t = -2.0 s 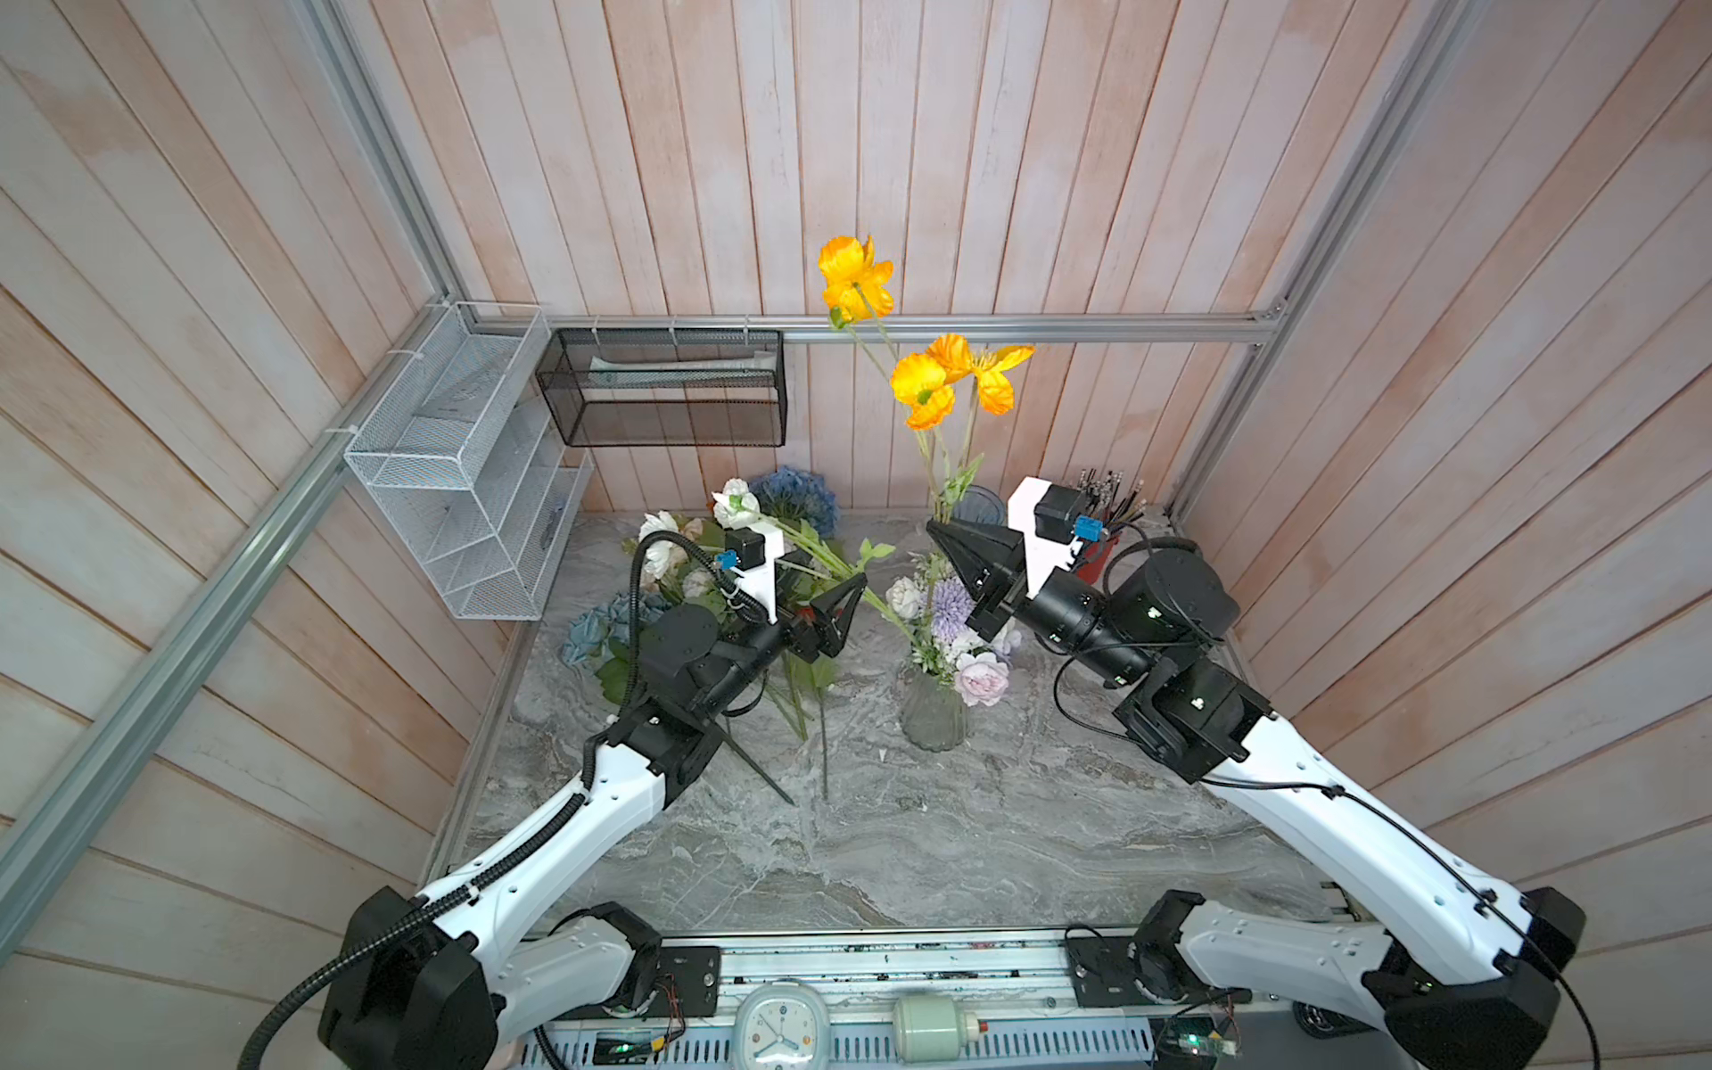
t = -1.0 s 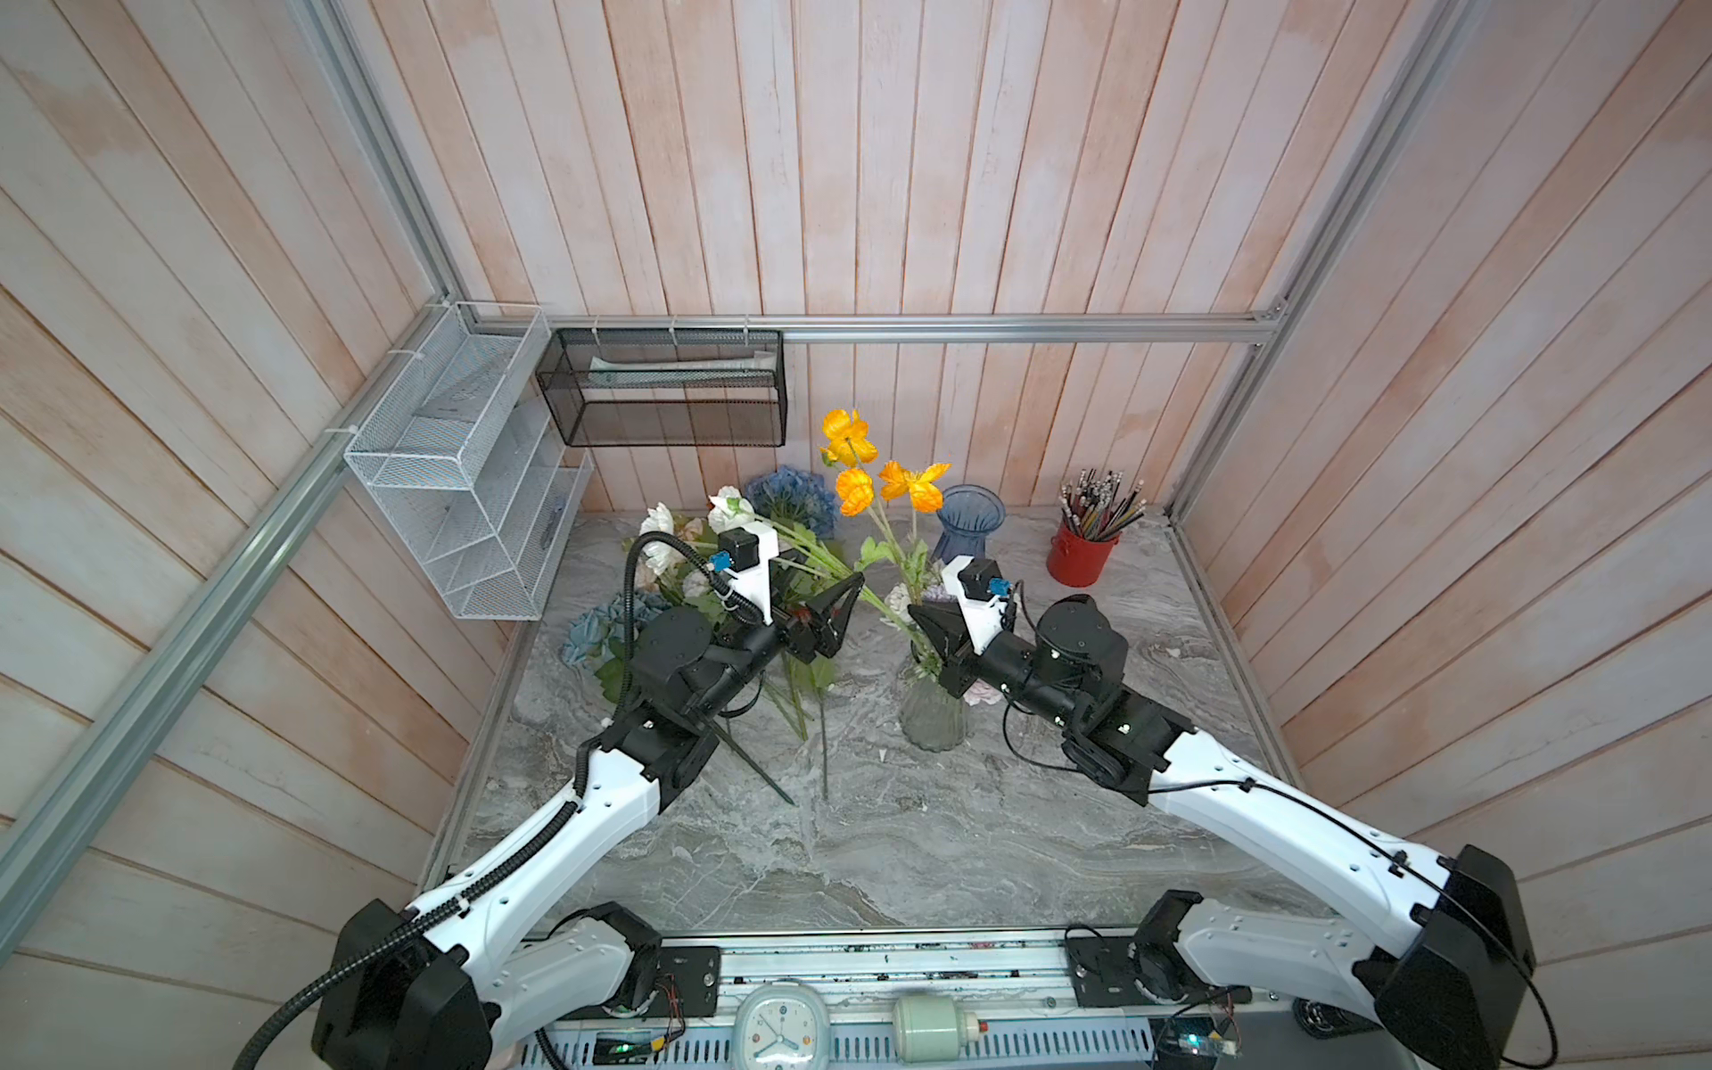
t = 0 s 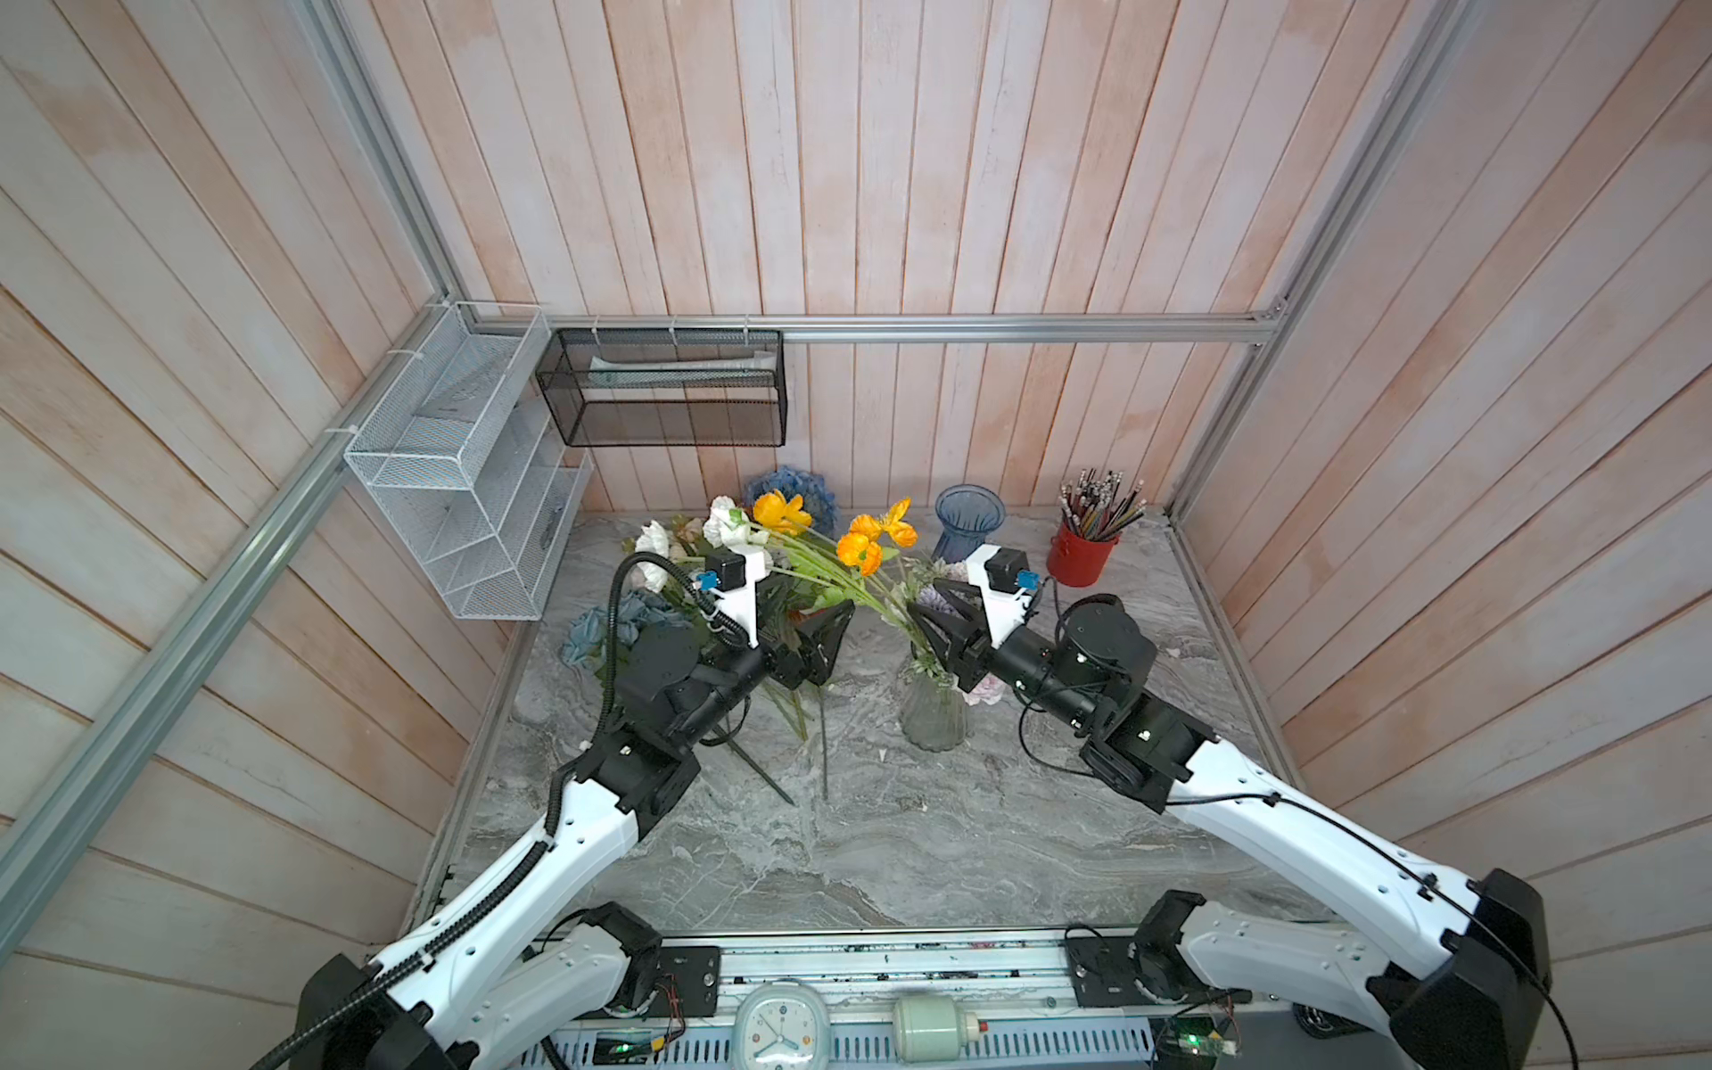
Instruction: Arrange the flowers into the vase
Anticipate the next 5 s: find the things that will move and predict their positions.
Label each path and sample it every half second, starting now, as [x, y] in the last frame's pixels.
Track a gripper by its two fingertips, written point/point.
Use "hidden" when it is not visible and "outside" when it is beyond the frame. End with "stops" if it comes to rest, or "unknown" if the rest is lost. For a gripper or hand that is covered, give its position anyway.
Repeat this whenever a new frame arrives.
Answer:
blue rose bouquet: [650, 674] [650, 674] [650, 674] [650, 674] [661, 660] [653, 628] [639, 591] [640, 568] [636, 550] [559, 462] [549, 405]
lilac and pink bouquet: [955, 642] [955, 642] [955, 642] [955, 642] [955, 642] [955, 642] [955, 642] [955, 637] [953, 623] [957, 612] [958, 606]
robot's left gripper: [793, 578]/[851, 605] [712, 662]/[774, 652] [688, 734]/[741, 696] [686, 722]/[720, 691] [699, 702]/[707, 694] [692, 667]/[693, 666] [689, 653]/[690, 653] [688, 624]/[690, 624] [687, 622]/[689, 622] [639, 559]/[641, 559] [656, 523]/[658, 524]
robot's right gripper: [909, 605]/[934, 583] [987, 574]/[1027, 553] [1050, 571]/[1113, 568] [1055, 569]/[1122, 568] [1051, 583]/[1115, 580] [1028, 642]/[1073, 640] [995, 685]/[1035, 679] [961, 688]/[1003, 663] [946, 649]/[992, 615] [942, 634]/[990, 599] [951, 613]/[998, 584]

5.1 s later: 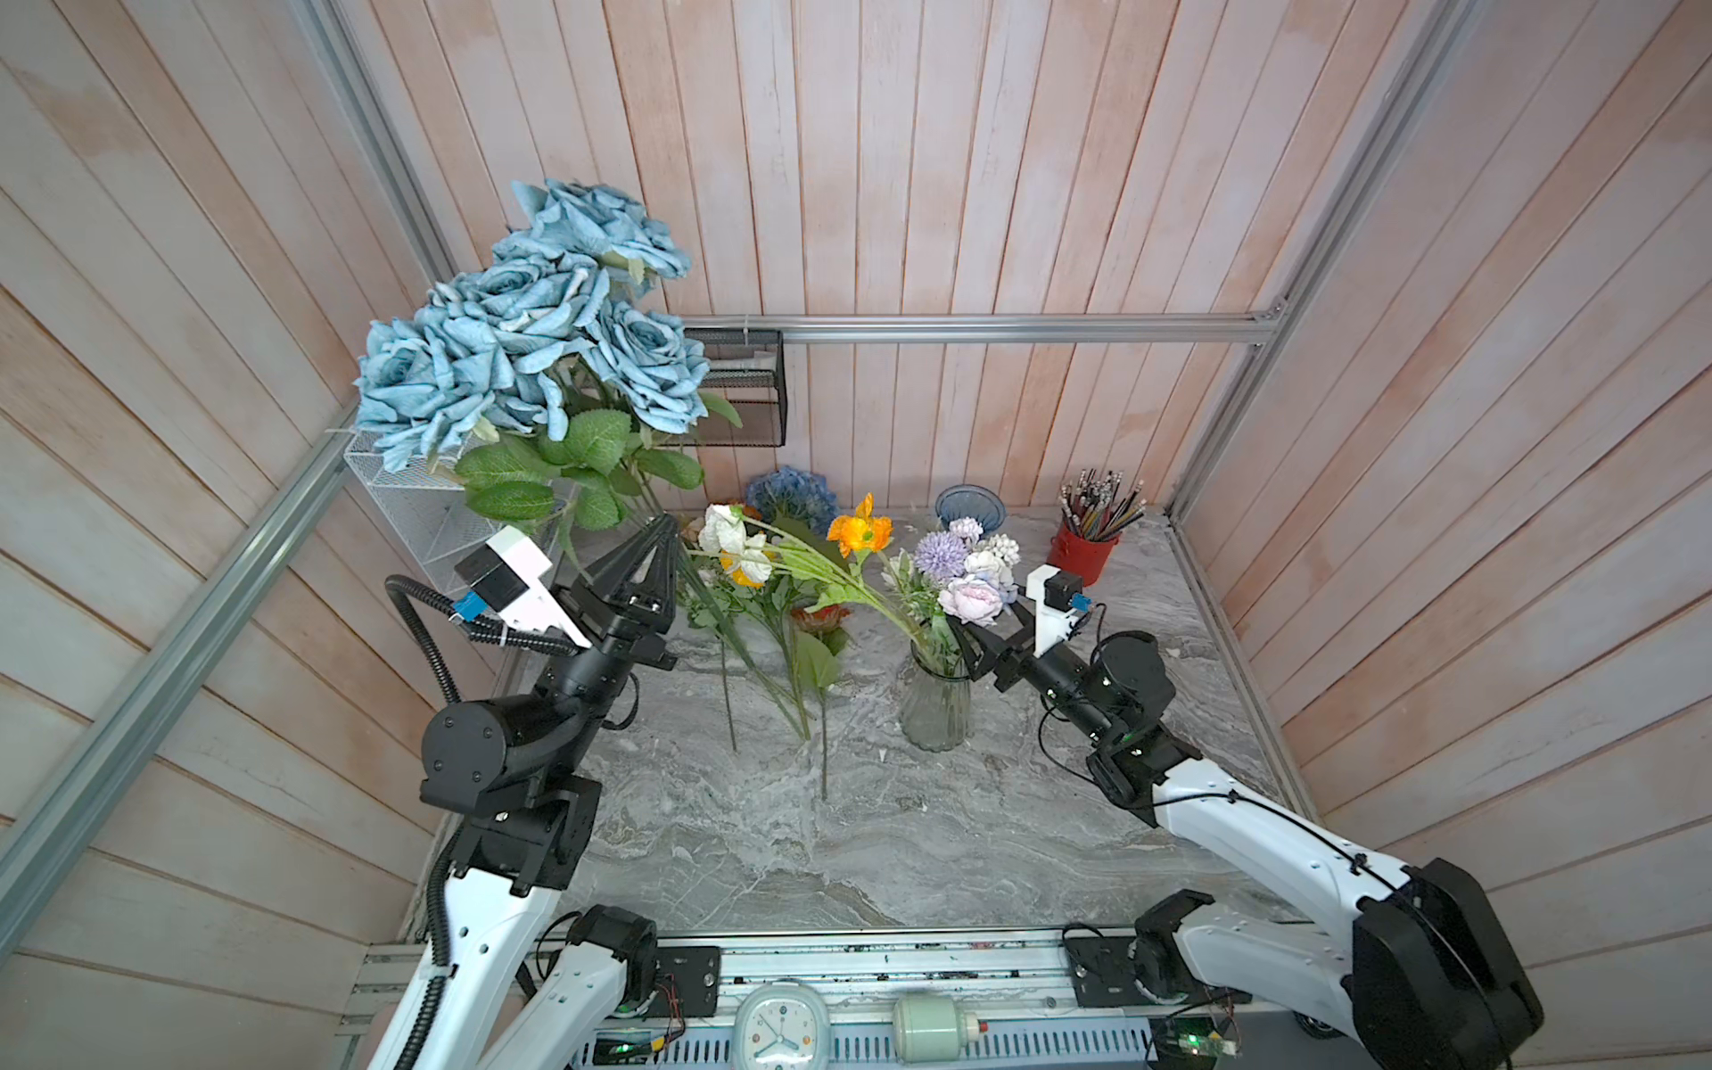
blue rose bouquet: [551, 396] [594, 366] [883, 492] [903, 490] [915, 476] [942, 482] [952, 559] [963, 599] [959, 626] [956, 655] [955, 663]
robot's left gripper: [675, 518]/[677, 518] [734, 521]/[735, 523] [904, 585]/[905, 587] [933, 574]/[935, 575] [939, 548]/[940, 550] [953, 547]/[954, 548] [954, 597]/[966, 609] [937, 599]/[991, 648] [910, 654]/[962, 689] [860, 685]/[917, 703] [807, 661]/[865, 661]
robot's right gripper: [951, 613]/[997, 584] [949, 612]/[996, 585] [952, 602]/[999, 577] [960, 599]/[1008, 576] [960, 600]/[1006, 577] [957, 606]/[1002, 583] [960, 605]/[1006, 583] [965, 604]/[1010, 583] [972, 610]/[1019, 591] [984, 635]/[1036, 612] [1000, 677]/[1049, 659]

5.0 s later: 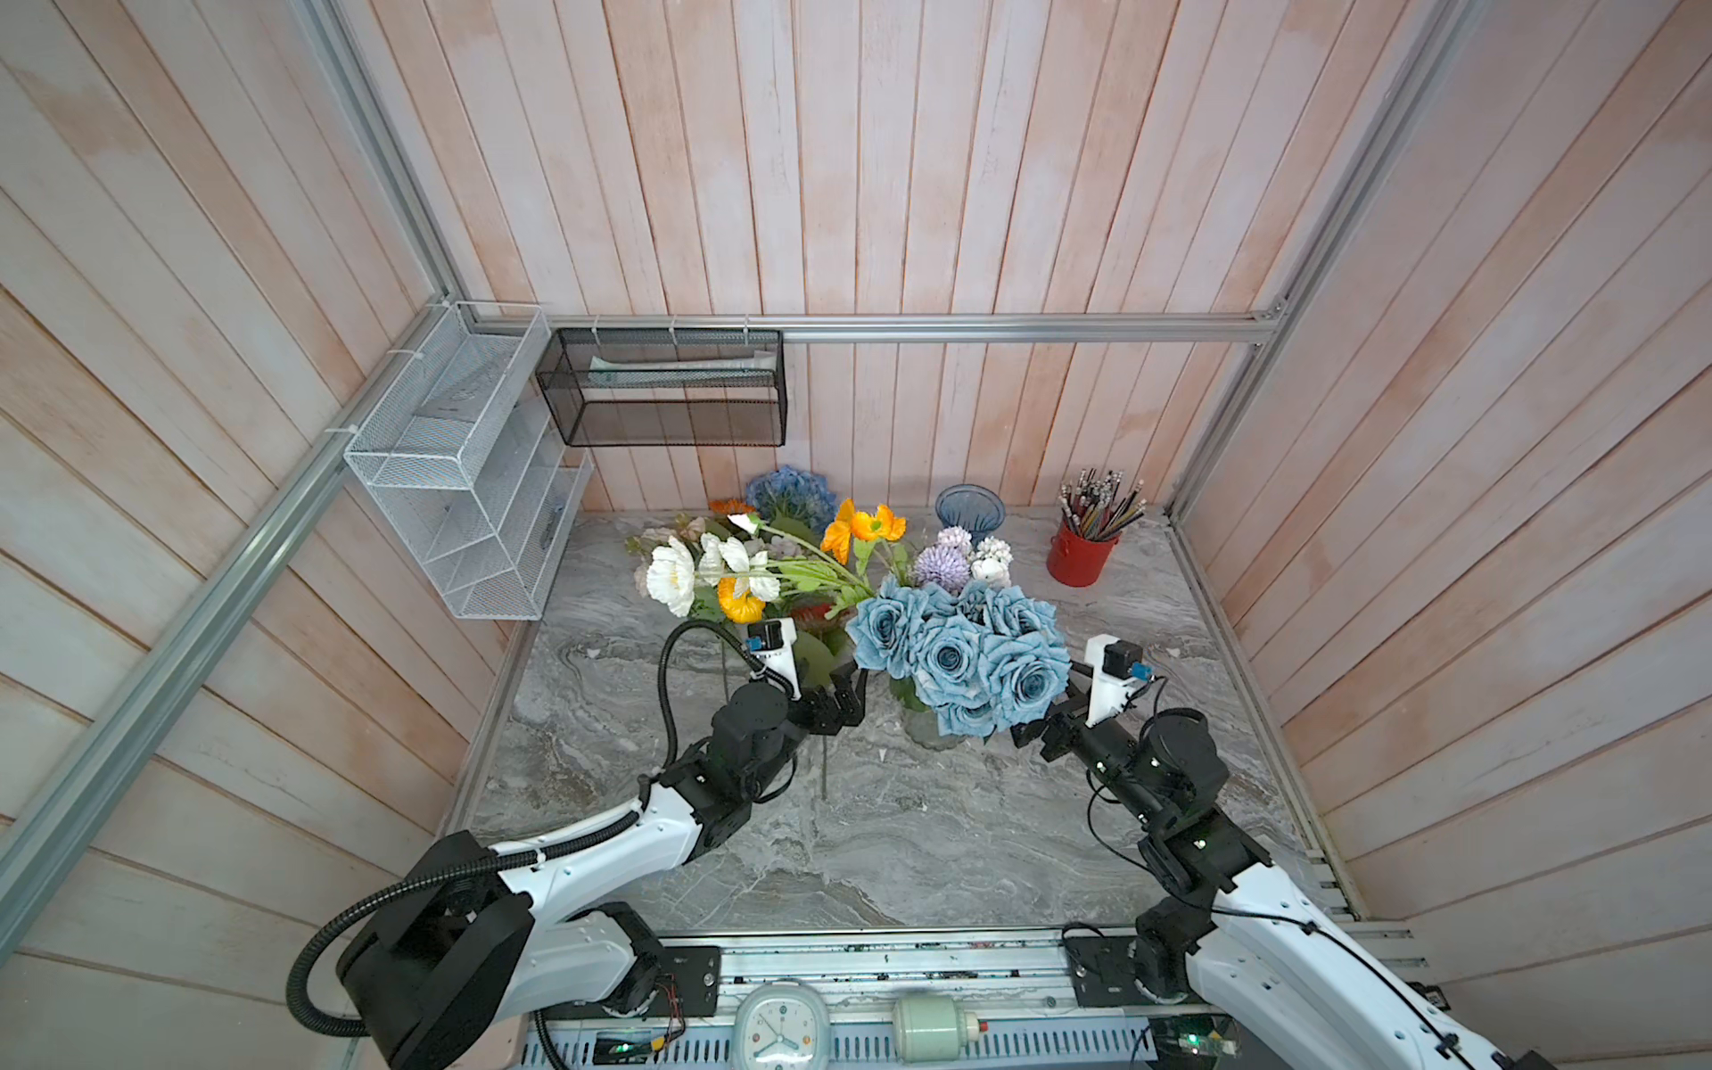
yellow poppy stem: [845, 591] [845, 589] [845, 588] [852, 586] [906, 570] [1035, 532] [1094, 508] stops
white flower stem: [781, 594] [781, 594] [781, 594] [789, 590] [849, 563] [990, 503] [1057, 465] stops
blue rose bouquet: [955, 663] [955, 663] [954, 663] [958, 659] [998, 642] [1091, 602] [1130, 569] stops
lilac and pink bouquet: [958, 613] [958, 613] [957, 613] [962, 611] [1018, 602] [1143, 586] [1198, 573] stops
clear glass vase: [934, 695] [934, 695] [934, 695] [940, 694] [983, 686] [1070, 668] [1113, 647] stops
robot's left gripper: [808, 661]/[865, 661] [797, 650]/[853, 643] [790, 646]/[845, 637] [786, 643]/[841, 634] [780, 650]/[834, 641] [763, 648]/[818, 637] [753, 654]/[810, 642] [750, 657]/[806, 645] [750, 660]/[805, 647] [749, 659]/[805, 646] [726, 651]/[780, 636]
robot's right gripper: [1000, 677]/[1049, 659] [948, 720]/[994, 690] [922, 676]/[973, 641] [921, 662]/[959, 636] [971, 653]/[1009, 636] [1088, 628]/[1133, 630] [1112, 600]/[1156, 606] [1103, 590]/[1170, 600] [1103, 623]/[1168, 637] [1041, 658]/[1095, 666] [942, 631]/[998, 620]

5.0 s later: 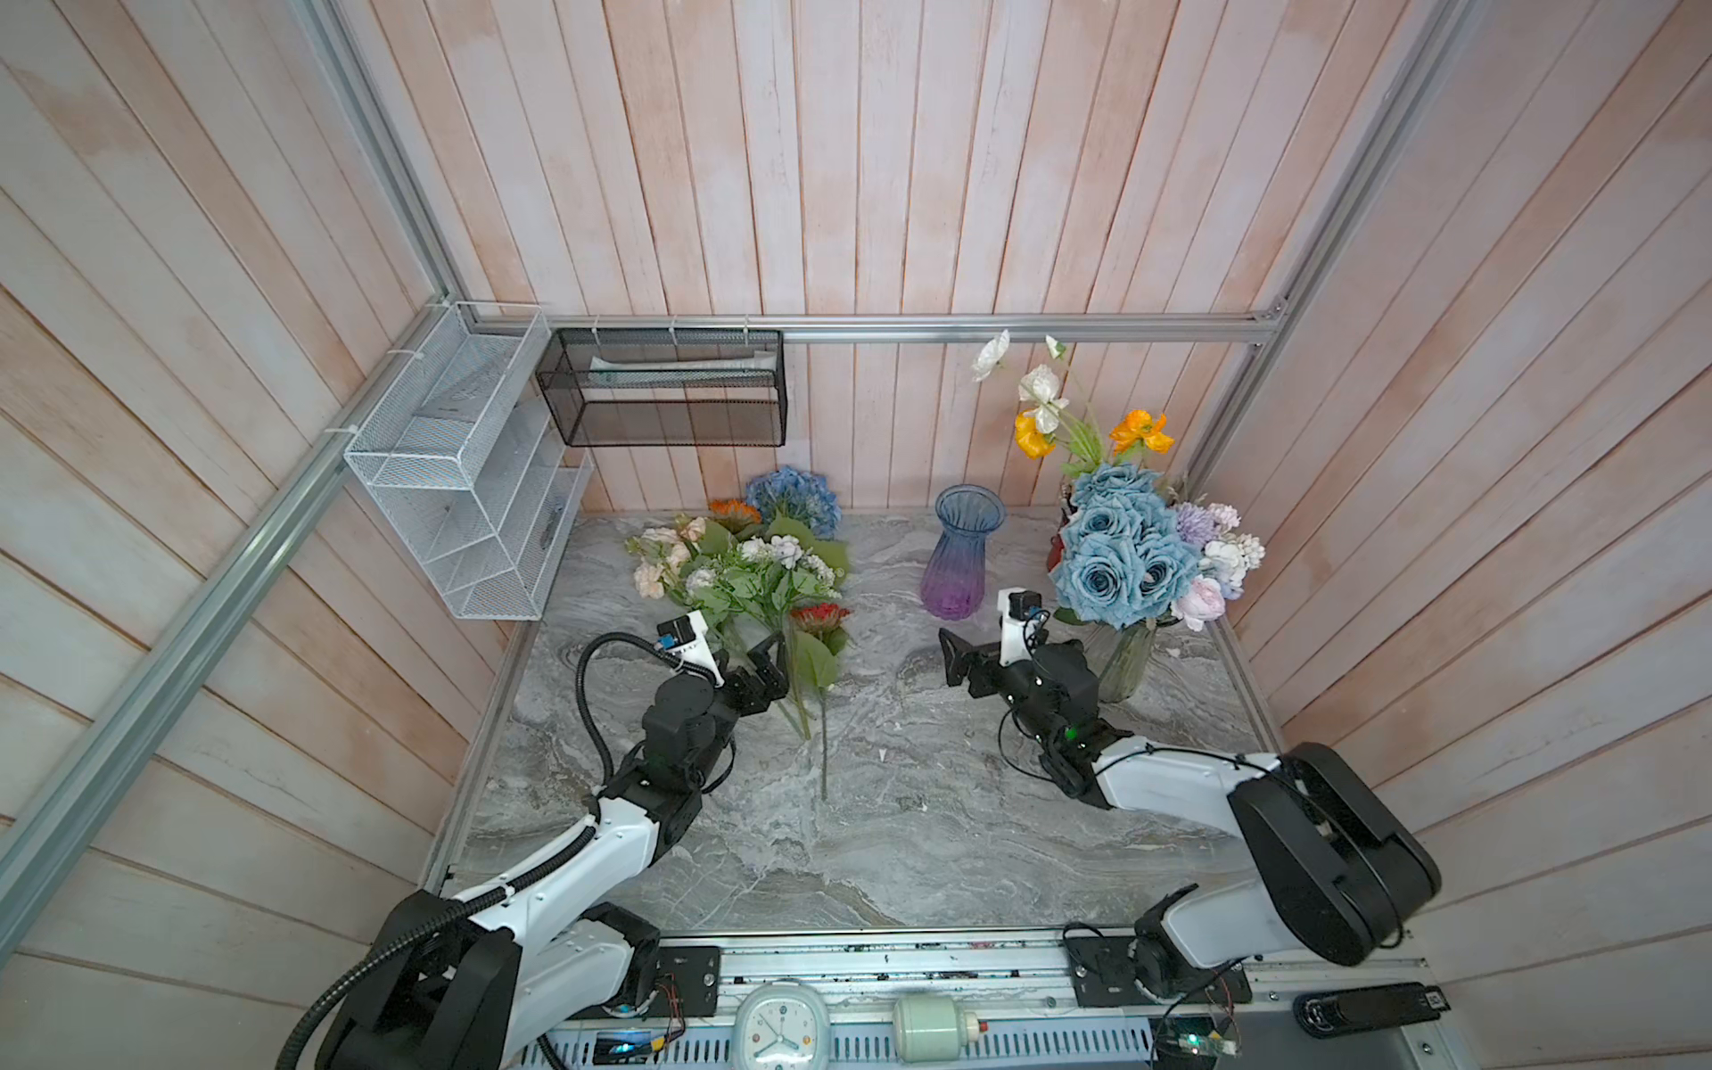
blue and purple vase: [960, 551] [960, 551] [960, 551] [960, 551] [945, 577] [920, 629] [912, 663] [912, 677] stops
robot's left gripper: [726, 651]/[780, 636] [707, 658]/[760, 640] [708, 658]/[760, 639] [709, 661]/[759, 642] [703, 662]/[754, 643] [675, 667]/[726, 645] [714, 672]/[748, 660] [757, 642]/[789, 631] [767, 654]/[796, 642] [794, 656]/[810, 651] [801, 692]/[822, 689]
robot's right gripper: [942, 631]/[998, 620] [950, 555]/[1009, 550] [940, 533]/[997, 525] [935, 532]/[980, 522] [934, 545]/[973, 533] [886, 634]/[923, 611] [878, 667]/[930, 634] [911, 688]/[966, 650] [964, 679]/[1021, 658] stops

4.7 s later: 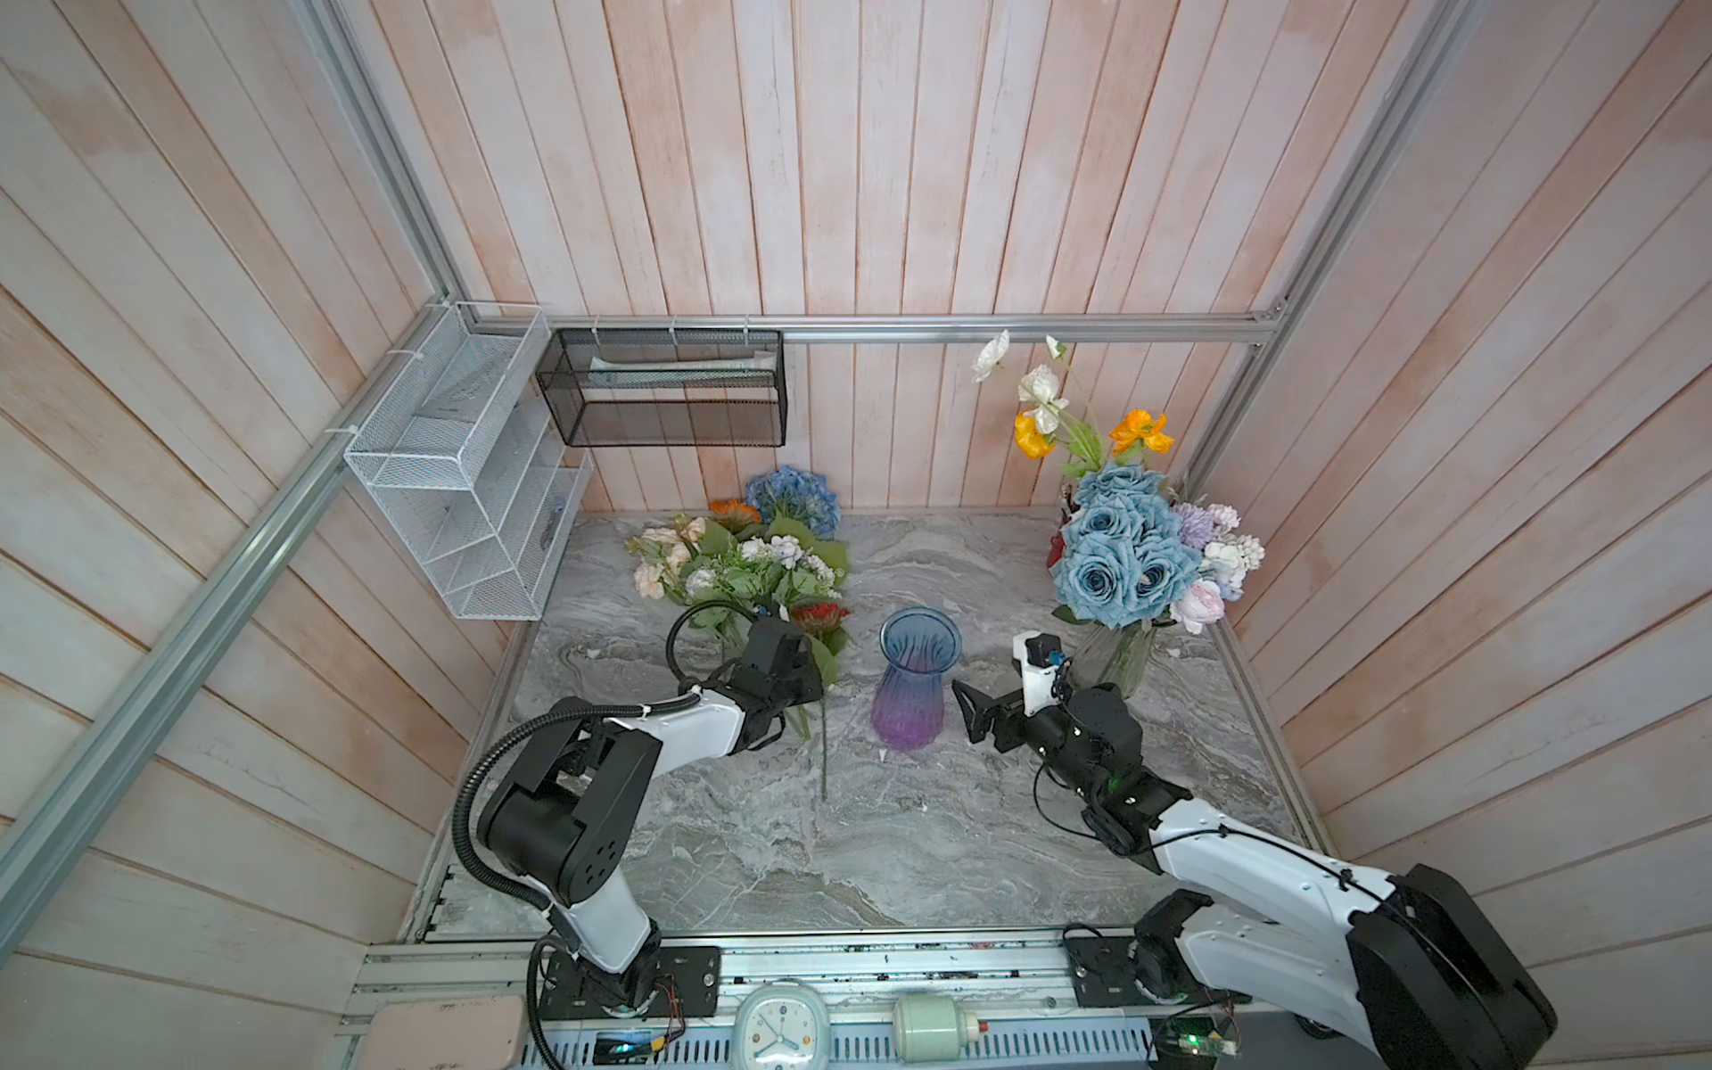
blue hydrangea stem: [792, 567] [792, 567] [799, 572] [813, 580] [833, 569] [852, 485] [900, 411] [932, 409] [931, 407] [940, 411] [987, 396]
red flower stem: [819, 674] [819, 674] [819, 674] [819, 685] [819, 725] stops
robot's left gripper: [798, 671]/[815, 667] [792, 681]/[812, 680] [789, 685]/[793, 685] [770, 710]/[773, 710] [785, 703]/[788, 703] [803, 652]/[806, 652] [833, 614]/[836, 615] [849, 621]/[851, 622] [847, 622]/[850, 624] [855, 634]/[858, 636] [809, 609]/[854, 632]
robot's right gripper: [956, 682]/[1012, 661] [954, 678]/[1008, 657] [954, 677]/[1008, 656] [961, 661]/[1018, 639] [962, 639]/[1020, 618] [960, 583]/[1021, 554] [889, 541]/[929, 503] [866, 538]/[881, 516] [862, 531]/[863, 529] [864, 530]/[866, 524] [882, 518]/[883, 515]

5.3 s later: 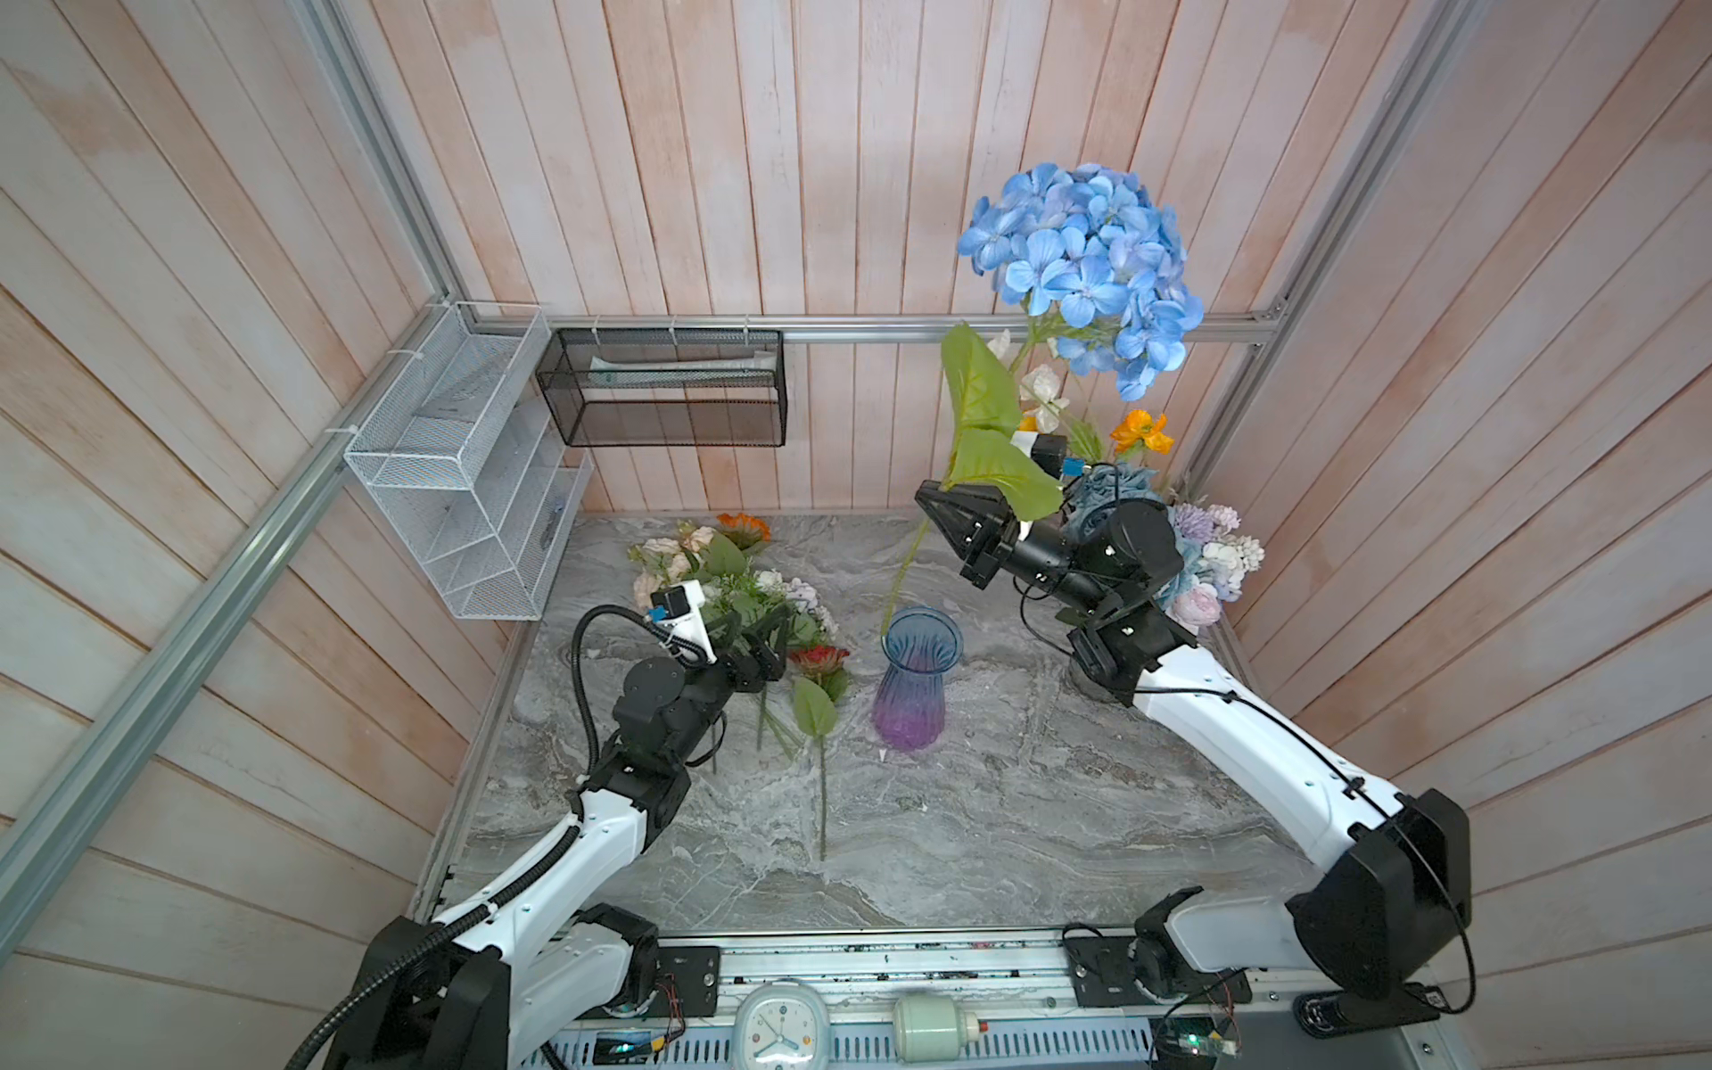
blue hydrangea stem: [1030, 369] [995, 435] [960, 500] [964, 514] [966, 522] [959, 521] [928, 520] stops
leafy bunch of small pale flowers: [754, 637] [754, 637] [754, 637] [754, 637] [754, 637] [754, 637] [754, 637] [754, 637] [756, 637] [756, 619] [753, 590]
robot's left gripper: [740, 614]/[788, 611] [720, 656]/[766, 636] [704, 660]/[752, 635] [656, 663]/[706, 631] [660, 673]/[694, 645] [732, 709]/[756, 698] [752, 715]/[772, 709] [765, 680]/[777, 677] [761, 687]/[775, 684] [769, 696]/[773, 696] [770, 657]/[774, 656]
robot's right gripper: [917, 492]/[920, 489] [937, 538]/[940, 535] [916, 593]/[920, 590] [916, 610]/[934, 597] [946, 619]/[973, 600] [946, 646]/[965, 624] [916, 649]/[933, 629] [919, 643]/[936, 621] [918, 641]/[936, 619] stops

